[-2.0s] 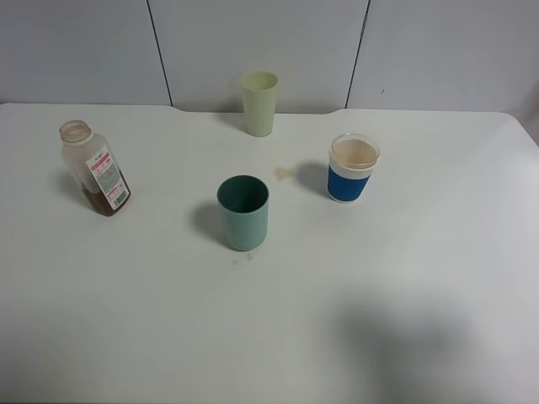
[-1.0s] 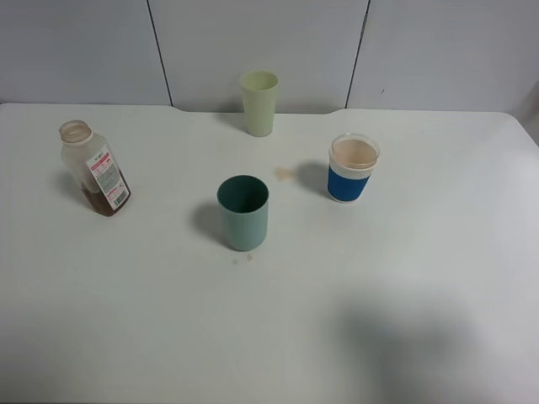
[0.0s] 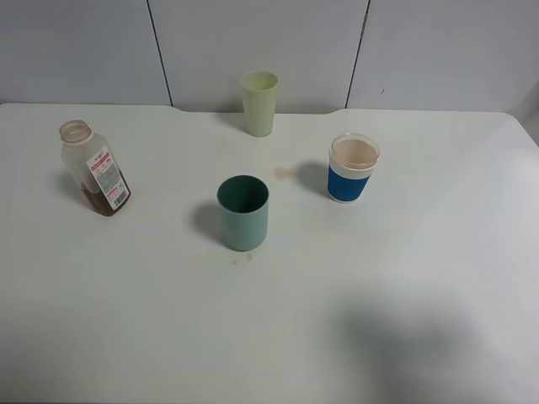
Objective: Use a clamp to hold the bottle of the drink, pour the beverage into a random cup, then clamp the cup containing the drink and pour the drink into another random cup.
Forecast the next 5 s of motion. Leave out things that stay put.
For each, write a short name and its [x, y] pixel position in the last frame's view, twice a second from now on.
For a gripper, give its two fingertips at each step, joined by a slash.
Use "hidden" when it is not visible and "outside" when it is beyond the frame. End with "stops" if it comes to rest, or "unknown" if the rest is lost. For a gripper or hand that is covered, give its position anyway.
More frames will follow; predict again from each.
left gripper: outside outside outside outside [36, 213]/[7, 199] [86, 218]/[37, 202] [116, 215]/[58, 197] [125, 202]/[69, 186] [133, 189]/[79, 175] [130, 188]/[83, 176] [128, 187]/[87, 177]

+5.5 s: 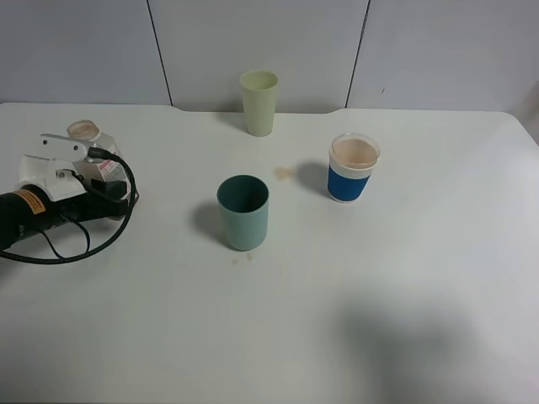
clear plastic drink bottle: [104, 169] [47, 155] [27, 155] [73, 146] [118, 144] [155, 160] [171, 163] [177, 164] [179, 161] [179, 156] [179, 154]
left gripper: [125, 186]/[91, 178] [74, 170]/[36, 165] [56, 172]/[15, 166] [97, 168]/[60, 151] [138, 171]/[103, 142] [172, 188]/[137, 146] [180, 189]/[156, 144] [178, 189]/[164, 145] [173, 184]/[167, 140] [171, 180]/[170, 135] [169, 178]/[172, 134]

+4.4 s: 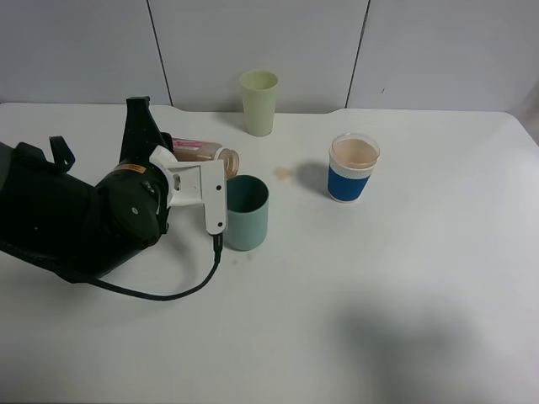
clear plastic drink bottle: [179, 157] [179, 154] [179, 152] [178, 149] [175, 146] [172, 142] [171, 140] [170, 138] [171, 136] [173, 133] [183, 129]
left gripper: [171, 180]/[169, 136] [169, 178]/[172, 134] [168, 176]/[174, 133] [165, 173]/[174, 131] [162, 169]/[172, 127] [158, 166]/[171, 124] [157, 164]/[170, 122] [157, 162]/[172, 121] [157, 159]/[175, 119] [157, 156]/[177, 116] [164, 151]/[188, 113]

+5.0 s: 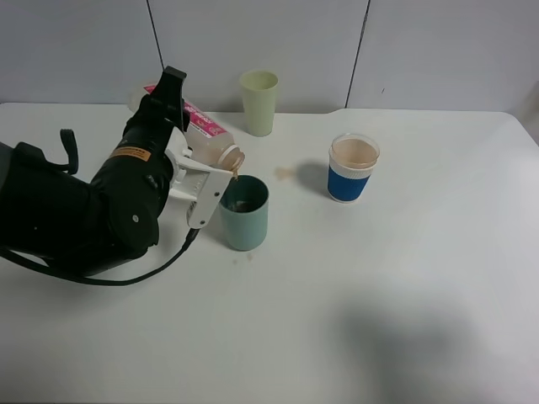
clear plastic drink bottle: [184, 129] [194, 126] [197, 126] [199, 125] [202, 131] [166, 92] [113, 108] [87, 124] [110, 146] [112, 159] [111, 167]
left gripper: [165, 151]/[189, 113] [173, 147]/[200, 113] [176, 147]/[198, 110] [180, 146]/[197, 106] [190, 157]/[190, 111] [178, 124]/[146, 94] [136, 136]/[96, 122] [111, 148]/[72, 137] [131, 169]/[94, 157] [132, 179]/[97, 168] [133, 185]/[98, 174]

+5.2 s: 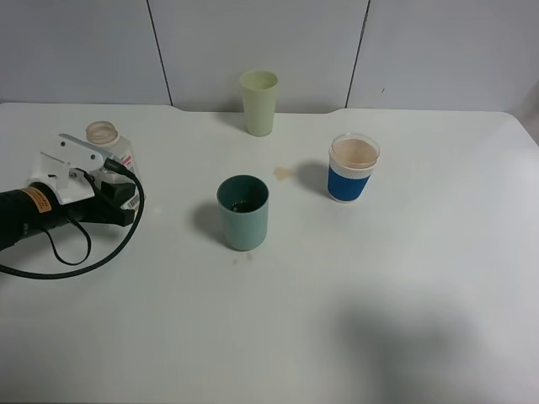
left gripper: [135, 188]/[99, 177] [141, 191]/[95, 176] [148, 195]/[91, 175] [148, 199]/[86, 178] [137, 198]/[75, 180] [93, 153]/[19, 146] outside outside outside outside outside

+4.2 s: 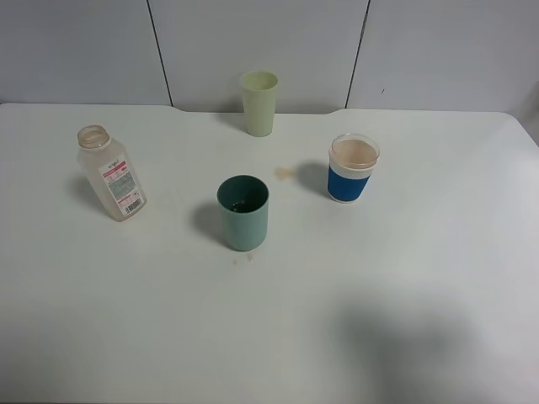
right gripper: outside outside outside outside outside outside outside [482, 149]/[482, 136] [361, 185]/[359, 174] [313, 222]/[310, 211] [288, 247]/[316, 210]

